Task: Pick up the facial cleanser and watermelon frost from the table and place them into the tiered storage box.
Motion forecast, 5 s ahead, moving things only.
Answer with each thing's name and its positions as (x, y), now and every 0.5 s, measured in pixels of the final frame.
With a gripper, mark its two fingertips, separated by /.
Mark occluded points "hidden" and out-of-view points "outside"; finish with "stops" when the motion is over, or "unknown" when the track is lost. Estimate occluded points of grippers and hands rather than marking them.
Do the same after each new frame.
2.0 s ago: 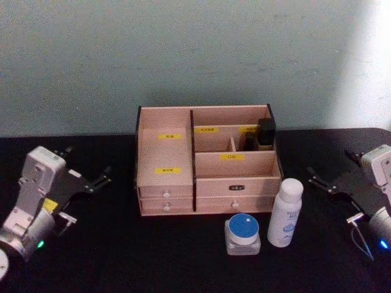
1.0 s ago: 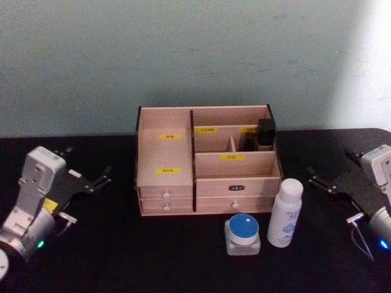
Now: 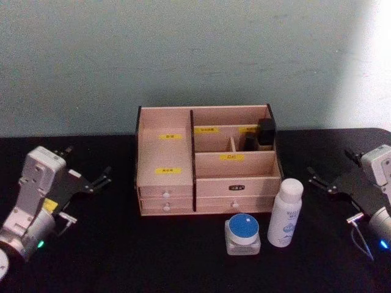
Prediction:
robot's right gripper: (311, 168)/(347, 149) (311, 168)/(347, 149) (311, 168)/(347, 149) (315, 172)/(351, 153) (319, 188)/(354, 170) (320, 215)/(353, 196) (299, 229)/(330, 207) (282, 221)/(312, 199) (270, 215)/(299, 193) (267, 216)/(296, 194) (268, 215)/(295, 195)

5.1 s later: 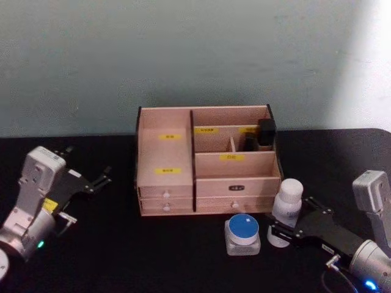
white spray bottle: (285, 213) (282, 215) (286, 200) (290, 185) (276, 151) (258, 126) (240, 111) (226, 111) (222, 117) (219, 123) (218, 130)
robot's right gripper: (269, 214)/(294, 195) (273, 211)/(290, 198) (275, 207)/(292, 195) (281, 181)/(299, 168) (266, 145)/(284, 133) (249, 120)/(267, 109) (231, 106)/(248, 95) (218, 106)/(234, 95) (213, 112)/(230, 102) (209, 119)/(226, 109) (210, 127)/(226, 117)

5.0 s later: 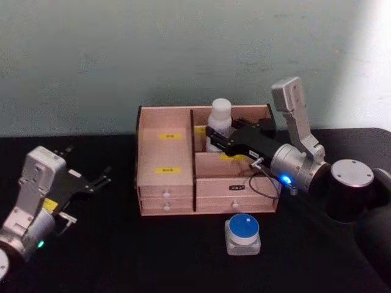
robot's right gripper: (210, 127)/(226, 117) (211, 131)/(227, 121) (210, 132)/(227, 121) (206, 135)/(233, 118) (206, 128)/(233, 110) (218, 114)/(246, 94) (240, 174)/(266, 149) (247, 225)/(271, 197) (244, 242)/(266, 213) (240, 243)/(261, 215) (236, 243)/(257, 215)

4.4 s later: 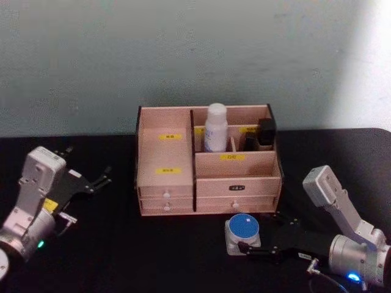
clear jar with blue lid: (243, 235) (243, 235) (243, 235) (243, 235) (243, 235) (243, 235) (242, 235) (241, 236) (241, 235) (240, 232) (238, 217)
robot's right gripper: (241, 243)/(262, 215) (236, 243)/(257, 215) (236, 243)/(257, 215) (236, 243)/(257, 215) (236, 242)/(257, 215) (235, 239)/(256, 212) (233, 242)/(254, 214) (234, 241)/(254, 215) (236, 237)/(251, 218) (236, 234)/(251, 215) (234, 218)/(250, 197)

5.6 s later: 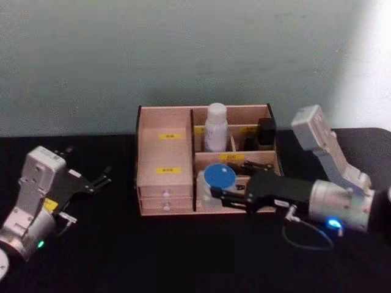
clear jar with blue lid: (217, 186) (194, 157) (175, 144) (169, 148) (169, 152) stops
robot's right gripper: (213, 187)/(228, 165) (187, 153)/(202, 134) (168, 140)/(183, 122) (163, 146)/(178, 129) (163, 150)/(179, 134) (163, 150)/(180, 134) (161, 153)/(183, 131) (159, 142)/(182, 120) (187, 101)/(215, 81) (262, 87)/(296, 74) (299, 116)/(337, 107)

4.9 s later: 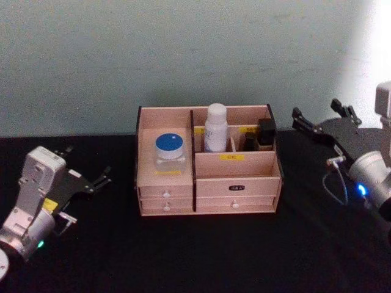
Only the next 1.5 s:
robot's right gripper: (298, 109)/(335, 101) (299, 136)/(336, 129) (298, 142)/(334, 135) (297, 141)/(334, 134)

